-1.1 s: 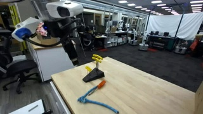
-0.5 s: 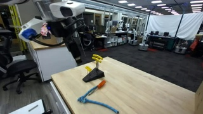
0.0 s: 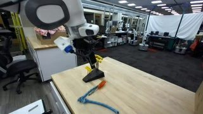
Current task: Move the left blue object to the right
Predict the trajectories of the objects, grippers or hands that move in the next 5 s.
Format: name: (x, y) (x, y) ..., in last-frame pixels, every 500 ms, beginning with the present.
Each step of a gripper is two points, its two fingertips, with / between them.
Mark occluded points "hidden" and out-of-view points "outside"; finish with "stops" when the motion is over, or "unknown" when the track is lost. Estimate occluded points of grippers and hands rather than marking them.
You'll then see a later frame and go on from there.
blue rope piece: (87, 94) (87, 94) (87, 94) (87, 94) (87, 94) (87, 94) (87, 94) (87, 94) (88, 94) (90, 91) (89, 85)
black robot gripper: (93, 69)/(87, 65) (100, 73)/(90, 71) (95, 79)/(85, 77) (91, 84)/(81, 81) (92, 89)/(82, 84) (92, 90)/(82, 85) (93, 92)/(83, 86) (94, 92)/(86, 87) (94, 92)/(89, 89) (93, 89)/(91, 88) (93, 84)/(91, 83)

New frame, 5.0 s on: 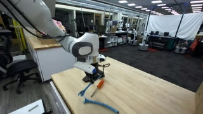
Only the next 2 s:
blue rope piece: (89, 85) (96, 90) (102, 95) (106, 100) (104, 104)
black robot gripper: (93, 84)/(91, 83) (100, 89)/(98, 88) (107, 94)/(105, 93) (111, 99)/(109, 98) (108, 105)/(106, 103)

